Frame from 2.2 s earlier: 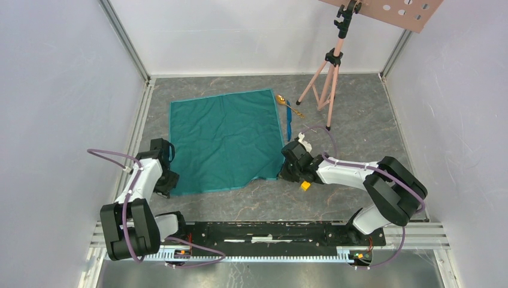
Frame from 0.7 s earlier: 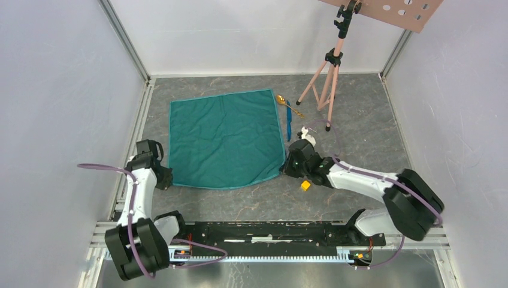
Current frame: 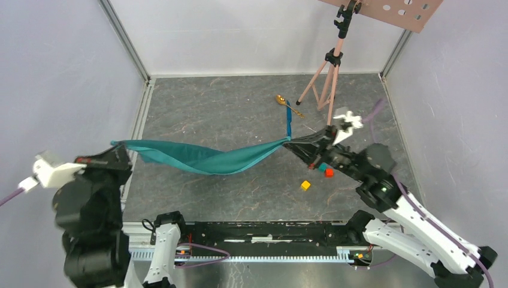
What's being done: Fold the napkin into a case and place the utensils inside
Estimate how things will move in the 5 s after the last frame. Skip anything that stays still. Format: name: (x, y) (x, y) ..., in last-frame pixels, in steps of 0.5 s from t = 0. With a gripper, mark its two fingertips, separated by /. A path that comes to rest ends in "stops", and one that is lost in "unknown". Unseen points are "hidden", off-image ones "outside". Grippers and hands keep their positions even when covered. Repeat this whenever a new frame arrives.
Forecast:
teal napkin: (205, 158) (211, 158) (228, 143) (229, 130) (230, 126) (229, 128) (229, 131) (228, 133) (228, 136) (227, 138) (227, 140)
robot's left gripper: (120, 140)/(120, 140) (121, 96)/(121, 96) (169, 90)/(169, 90) (175, 99)/(175, 99) (177, 124)/(177, 124) (178, 138)/(178, 138) (176, 144)/(176, 144) (176, 150)/(176, 150) (173, 151)/(173, 151) (173, 157)/(173, 157) (170, 153)/(170, 153)
robot's right gripper: (283, 140)/(283, 140) (293, 98)/(293, 98) (281, 91)/(281, 91) (271, 96)/(271, 96) (275, 120)/(275, 120) (280, 130)/(280, 130) (281, 139)/(281, 139) (280, 142)/(280, 142) stops

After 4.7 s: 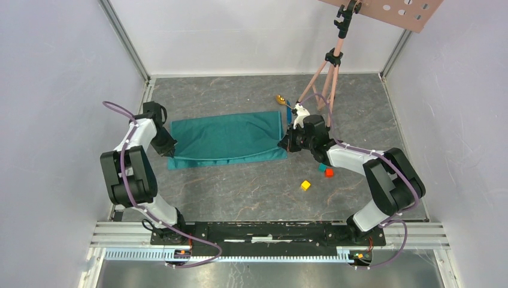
robot's left gripper: (172, 156)/(172, 156) (172, 159)/(172, 159) (174, 164)/(174, 164) (173, 166)/(173, 166) (163, 158)/(176, 148) (177, 164)/(191, 152) (168, 160)/(184, 147) (179, 130)/(191, 116) (179, 124)/(190, 110) (172, 125)/(183, 110) (169, 122)/(180, 107)
robot's right gripper: (279, 144)/(279, 144) (279, 142)/(279, 142) (280, 147)/(280, 147) (280, 150)/(280, 150) (282, 150)/(294, 146) (268, 150)/(279, 147) (265, 152)/(277, 147) (253, 123)/(266, 120) (255, 118)/(269, 115) (261, 113)/(275, 111) (259, 114)/(274, 111)

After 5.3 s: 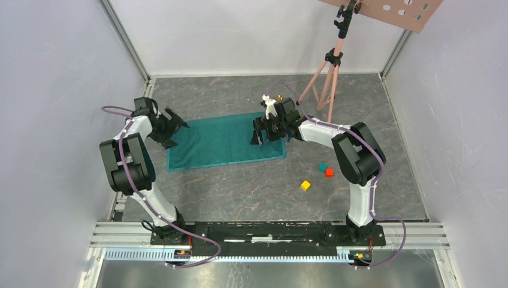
teal napkin: (226, 141) (226, 142) (225, 144) (225, 145) (223, 150) (224, 150) (224, 152) (225, 156) (228, 160) (231, 164) (229, 169)
robot's left gripper: (177, 143)/(189, 127) (169, 156)/(182, 141) (174, 153)/(189, 139) (175, 168)/(191, 155) (163, 181)/(179, 165) (192, 158)/(208, 145) (202, 164)/(216, 151) (196, 173)/(212, 160) (235, 160)/(251, 151) (246, 163)/(261, 156) (241, 172)/(257, 165)
robot's right gripper: (253, 142)/(267, 137) (262, 149)/(276, 142) (259, 153)/(273, 145) (263, 158)/(276, 151) (265, 165)/(279, 156) (266, 133)/(283, 125) (271, 144)/(287, 138) (271, 146)/(283, 141) (276, 142)/(290, 137) (274, 141)/(286, 137) (278, 152)/(288, 149)

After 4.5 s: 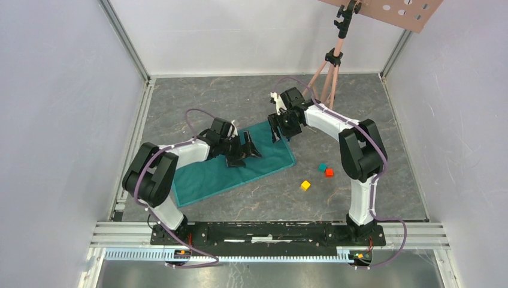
robot's left gripper: (246, 164)/(261, 157) (241, 172)/(257, 165) (239, 165)/(256, 159) (230, 156)/(247, 151) (228, 154)/(246, 149) (227, 154)/(246, 149) (226, 155)/(245, 151) (225, 156)/(243, 152) stops
robot's right gripper: (274, 141)/(286, 137) (278, 153)/(288, 149) (279, 157)/(287, 154) (282, 156)/(286, 154) (283, 155)/(287, 153) (279, 158)/(288, 153) (279, 157)/(287, 153) (279, 156)/(288, 151) (279, 156)/(287, 152) (278, 155)/(287, 151) (279, 150)/(286, 147)

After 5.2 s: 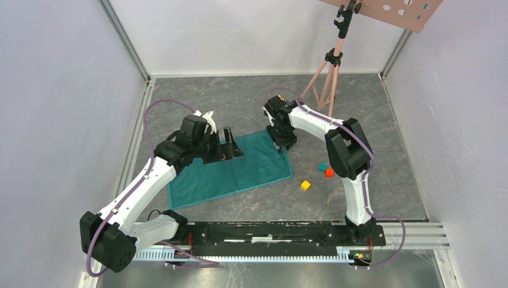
teal napkin: (229, 169) (229, 169) (233, 169) (243, 165) (254, 162) (239, 169) (232, 173) stops
robot's left gripper: (224, 158)/(242, 154) (224, 158)/(242, 155) (221, 159)/(240, 156) (216, 161)/(235, 157) (208, 161)/(227, 156) (191, 162)/(208, 151) stops
robot's right gripper: (280, 152)/(287, 149) (282, 155)/(288, 152) (285, 152)/(285, 152) (295, 137)/(295, 137) (296, 129)/(296, 129) (235, 154)/(235, 154) (219, 170)/(219, 170) (218, 159)/(218, 159) (217, 163)/(218, 163) (217, 162)/(227, 155) (218, 159)/(227, 156)

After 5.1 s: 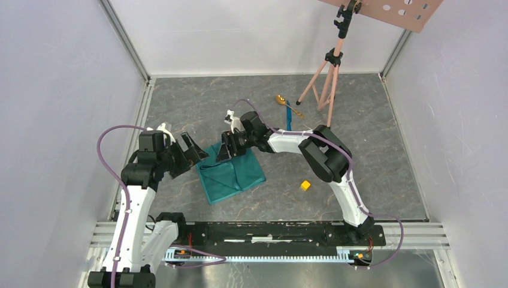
robot's left gripper: (190, 166)/(207, 155) (190, 165)/(207, 153) (188, 164)/(205, 153) (189, 164)/(206, 153) (190, 164)/(207, 153) (189, 165)/(207, 154) (189, 164)/(206, 154) (184, 162)/(202, 152) (186, 165)/(203, 154) (204, 168)/(219, 156) (216, 157)/(226, 143)
robot's right gripper: (217, 161)/(225, 158) (202, 162)/(207, 161) (206, 153)/(213, 153) (226, 169)/(234, 165) (223, 176)/(231, 172) (217, 193)/(223, 186) (217, 208)/(221, 194) (215, 210)/(218, 204) (240, 187)/(244, 184) (245, 164)/(252, 159) (234, 176)/(240, 172)

